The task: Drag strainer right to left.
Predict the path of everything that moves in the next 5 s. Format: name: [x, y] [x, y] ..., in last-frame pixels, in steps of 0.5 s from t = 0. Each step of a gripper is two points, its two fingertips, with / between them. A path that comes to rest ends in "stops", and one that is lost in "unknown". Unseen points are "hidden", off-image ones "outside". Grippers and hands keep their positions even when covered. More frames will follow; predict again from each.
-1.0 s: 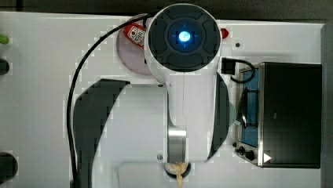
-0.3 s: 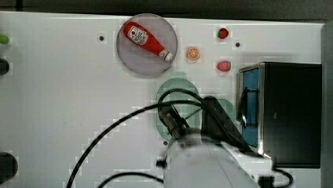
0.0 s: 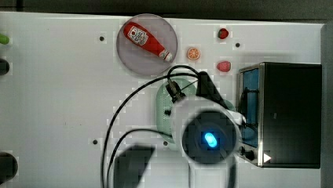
green oval strainer: [178, 111] [178, 111] [177, 111] [169, 108] [161, 109] [155, 109] [146, 113] [129, 117] [118, 115] [108, 113] [92, 112]
gripper: [191, 121]/[174, 93] [176, 131]/[170, 109] [167, 124]/[165, 103] [157, 120]/[155, 100] [150, 124]/[147, 104] [141, 123]/[137, 103] [130, 128]/[129, 107] [112, 129]/[112, 108] [99, 126]/[99, 105] [86, 122]/[88, 100] [75, 123]/[76, 102]

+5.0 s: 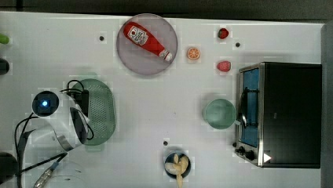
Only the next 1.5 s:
green oval strainer: [93, 112] [77, 111] [68, 112] [69, 113]
gripper: [77, 123]/[78, 102] [59, 120]/[62, 99] [54, 129]/[55, 108] [71, 122]/[64, 99]

